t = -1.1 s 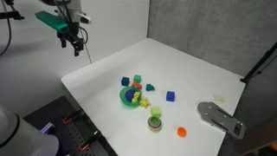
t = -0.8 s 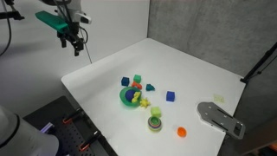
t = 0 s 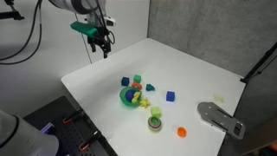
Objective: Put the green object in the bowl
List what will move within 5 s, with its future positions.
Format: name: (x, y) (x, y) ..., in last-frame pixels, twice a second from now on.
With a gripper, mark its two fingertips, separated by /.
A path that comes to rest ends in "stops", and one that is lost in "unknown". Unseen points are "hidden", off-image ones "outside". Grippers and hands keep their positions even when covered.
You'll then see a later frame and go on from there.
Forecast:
gripper: (104, 58)/(94, 52) (128, 66)/(119, 61) (139, 75)/(134, 68) (141, 76)/(136, 69) (147, 85)/(143, 76) (152, 87)/(148, 79) (154, 88)/(149, 81) (153, 88)/(147, 81) (152, 90)/(147, 84) (152, 88)/(149, 84) (153, 86)/(151, 83)

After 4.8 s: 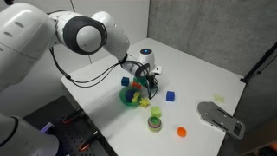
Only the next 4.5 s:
dark teal toy: (152, 87) (149, 82) (142, 80) (135, 84) (129, 89) (125, 93) (127, 97) (128, 99) stops
gripper: (153, 87)/(150, 84) (150, 83)/(148, 80) (142, 81)/(140, 79) (129, 87)/(127, 84) (123, 94)/(121, 91) (123, 97)/(121, 94) (125, 99)/(122, 94) (129, 94)/(124, 86) (128, 84)/(123, 76) (126, 69)/(118, 62)

